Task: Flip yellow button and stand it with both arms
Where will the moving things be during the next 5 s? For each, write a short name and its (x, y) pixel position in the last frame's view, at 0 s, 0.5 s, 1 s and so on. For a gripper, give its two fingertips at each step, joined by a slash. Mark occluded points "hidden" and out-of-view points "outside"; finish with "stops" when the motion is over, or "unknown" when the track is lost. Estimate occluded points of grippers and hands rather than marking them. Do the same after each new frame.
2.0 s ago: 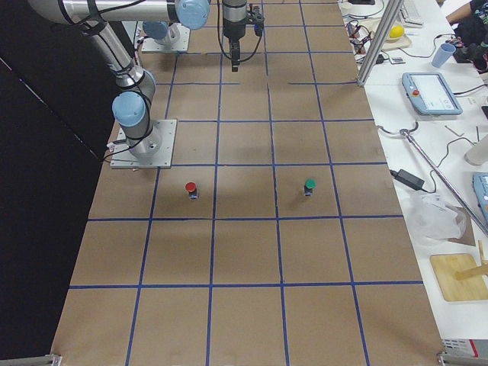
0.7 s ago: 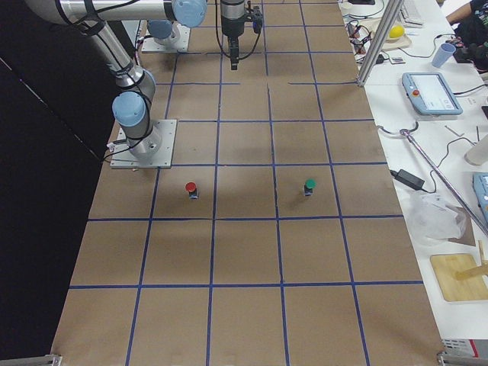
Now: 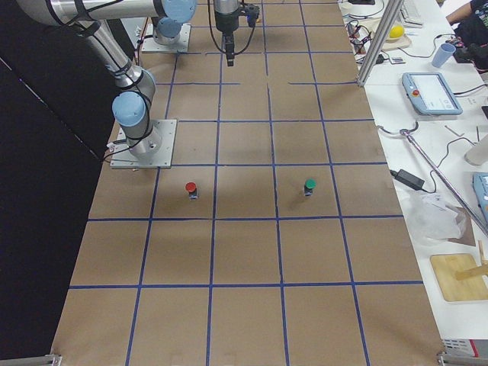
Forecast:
yellow push button: hidden hidden (256, 17) (256, 17) (256, 17) (257, 16) (258, 16) (266, 24) (270, 34) (272, 43) (267, 43)
robot's left gripper: outside outside/(257, 3) (250, 5)/(256, 12) (252, 7)/(258, 13) (252, 8)/(257, 15) (253, 11)/(256, 14) (255, 11)/(258, 13) (262, 18)/(265, 19) (267, 33)/(271, 33) (268, 38)/(275, 36) (265, 34)/(272, 32)
robot's right gripper: (229, 51)/(231, 65) (227, 50)/(228, 65) (224, 52)/(226, 67) (221, 51)/(222, 65) (215, 43)/(218, 59) (218, 50)/(223, 64) (219, 54)/(224, 66) (215, 51)/(220, 64) (216, 53)/(220, 66) (221, 51)/(220, 66) (229, 40)/(219, 58)

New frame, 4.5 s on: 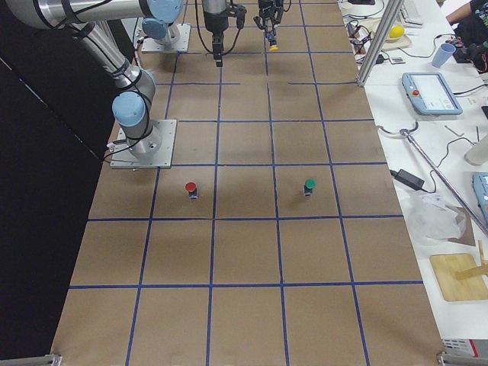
yellow push button: (272, 43) (267, 43) (262, 43) (258, 43) hidden hidden hidden hidden hidden hidden hidden
robot's left gripper: (268, 38)/(274, 36) (265, 34)/(272, 31) (261, 33)/(269, 31) (254, 35)/(261, 34) (248, 29)/(256, 28) (244, 23)/(252, 23) (245, 20)/(254, 19) (247, 18)/(256, 17) (246, 18)/(255, 17) stops
robot's right gripper: (221, 52)/(220, 66) (229, 40)/(219, 58) (241, 26)/(221, 42) (253, 25)/(231, 36) (257, 34)/(234, 42) (255, 37)/(232, 43) (253, 35)/(230, 39) (253, 30)/(230, 34) stops

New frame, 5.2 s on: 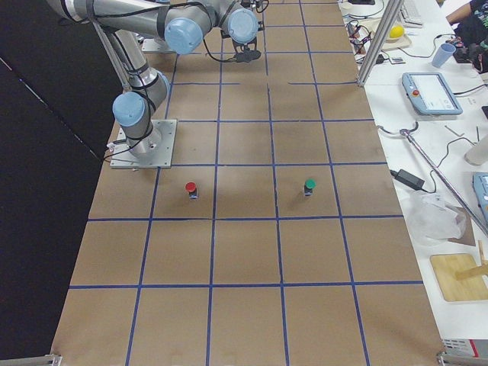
robot's left gripper: (243, 15)/(252, 15) (243, 16)/(252, 15) (242, 15)/(251, 14) (239, 15)/(247, 14) (234, 15)/(242, 14) (234, 19)/(243, 18) (234, 19)/(242, 19) (233, 19)/(242, 18) (233, 18)/(241, 18) (232, 18)/(244, 18) (228, 15)/(248, 13)
robot's right gripper: (254, 28)/(231, 33) (250, 26)/(226, 30) (250, 25)/(226, 30) (247, 30)/(224, 34) (246, 37)/(222, 40) (244, 34)/(219, 37) (244, 32)/(220, 34) (243, 31)/(221, 34) (239, 32)/(226, 33) stops

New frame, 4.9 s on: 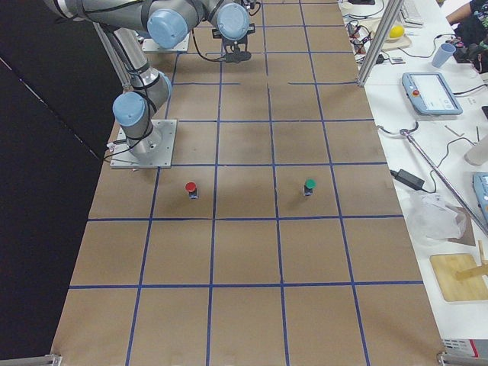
yellow push button: hidden hidden (235, 61) (238, 81) (243, 107) (253, 127) (263, 146) (266, 164) (266, 176) (261, 180) (257, 182)
robot's left gripper: (229, 16)/(246, 15) (232, 9)/(256, 6) (245, 13)/(267, 5) (253, 16)/(275, 5) (252, 11)/(275, 1) (250, 9)/outside (247, 9)/outside (240, 6)/outside outside outside outside
robot's right gripper: (239, 33)/(229, 34) (240, 43)/(230, 46) (243, 62)/(236, 69) (243, 87)/(243, 97) (250, 108)/(257, 113) (259, 118)/(268, 121) (262, 138)/(272, 139) (265, 156)/(275, 156) (264, 166)/(274, 166) (256, 171)/(265, 171) (250, 172)/(260, 172)

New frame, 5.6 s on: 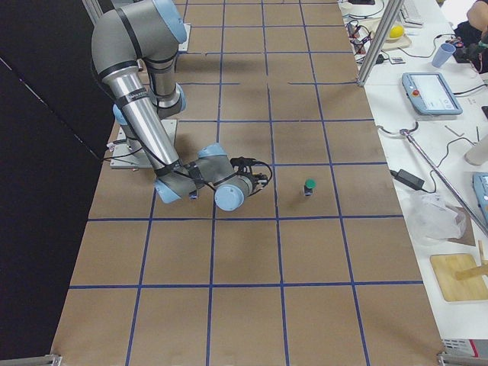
robot's left gripper: outside outside outside outside outside outside (184, 6)/(196, 5) (192, 13)/(206, 14) (188, 2)/outside outside outside
robot's right gripper: (248, 174)/(263, 174) (246, 171)/(268, 175) (248, 150)/(266, 164) (257, 122)/(262, 144) (261, 102)/(256, 120) (257, 71)/(249, 85) (250, 51)/(243, 63) (249, 53)/(243, 65) stops

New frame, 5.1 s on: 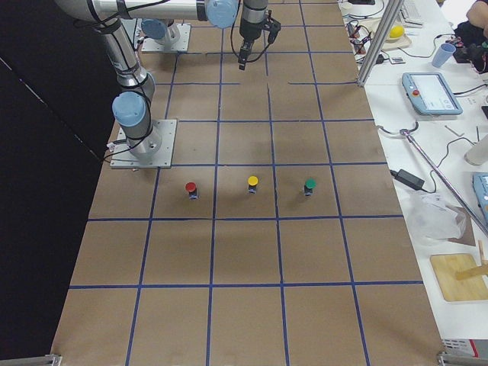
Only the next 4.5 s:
robot's left gripper: outside outside outside outside outside outside (270, 5)/outside (266, 18)/(276, 11) (249, 13)/(258, 15) outside

